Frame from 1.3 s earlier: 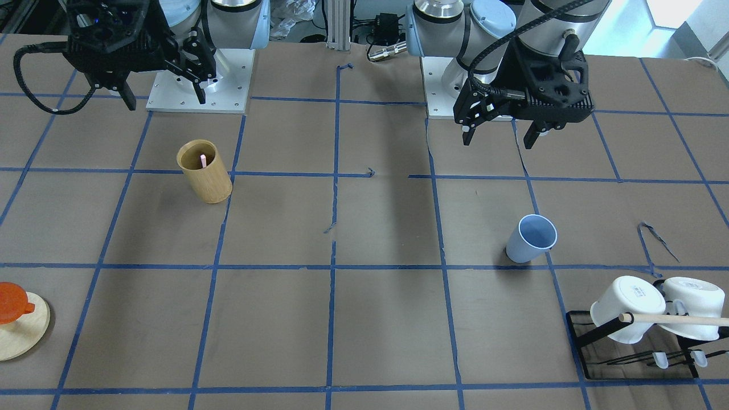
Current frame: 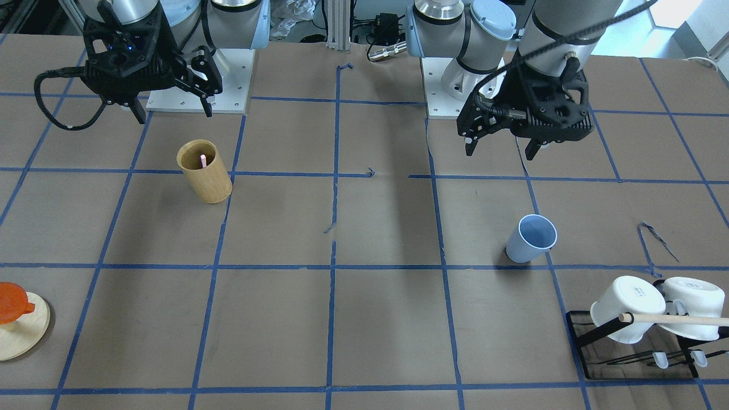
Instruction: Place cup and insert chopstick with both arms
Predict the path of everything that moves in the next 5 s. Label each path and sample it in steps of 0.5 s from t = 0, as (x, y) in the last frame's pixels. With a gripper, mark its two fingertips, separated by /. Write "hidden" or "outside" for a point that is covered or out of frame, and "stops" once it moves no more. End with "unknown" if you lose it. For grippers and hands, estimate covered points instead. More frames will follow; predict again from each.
light blue cup: (531, 238) (531, 238) (531, 238) (531, 238) (514, 245) (464, 265) (416, 278) (371, 288) (330, 296) stops
pink chopstick: (207, 175) (207, 175) (207, 175) (207, 175) (207, 175) (207, 175) (201, 164) (192, 147) (185, 134) (201, 167) (272, 211)
robot's left gripper: (525, 156)/(471, 153) (539, 194)/(494, 190) (529, 219)/(490, 217) (520, 228)/(502, 227) (517, 236)/(515, 237) (456, 250)/(454, 250) (375, 284)/(373, 284) (323, 289)/(321, 289) (334, 283)/(307, 280) (419, 215)/(366, 209) (480, 150)/(428, 147)
robot's right gripper: (207, 114)/(146, 120) (216, 136)/(158, 141) (227, 151)/(177, 157) (228, 158)/(181, 166) (220, 159)/(185, 167) (215, 163)/(189, 169) (205, 166)/(197, 167) (201, 162)/(197, 163) (181, 131)/(176, 133) (192, 159)/(186, 161) (289, 219)/(283, 221)

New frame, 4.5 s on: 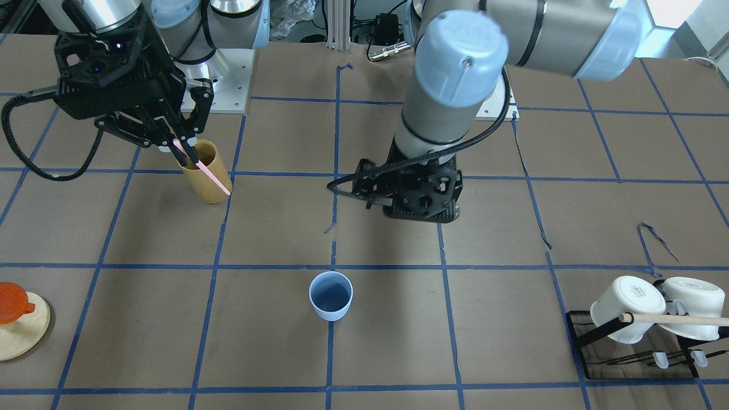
pink chopstick: (202, 167) (274, 212) (323, 250) (323, 271) (323, 279) (323, 284) (334, 303) (338, 314) stops
robot's left gripper: (421, 212)/(368, 207) (482, 149)/(429, 146) (505, 152)/(452, 148) (514, 157)/(459, 150) (515, 151)/(461, 147) stops
robot's right gripper: (193, 161)/(187, 162) (291, 221)/(285, 223) (323, 246)/(318, 247) (324, 269)/(318, 270) (323, 276)/(317, 277) (323, 277)/(317, 279) (326, 263)/(287, 273) (241, 186)/(190, 195) (215, 118)/(154, 126) (202, 114)/(139, 121) (197, 116)/(132, 124)

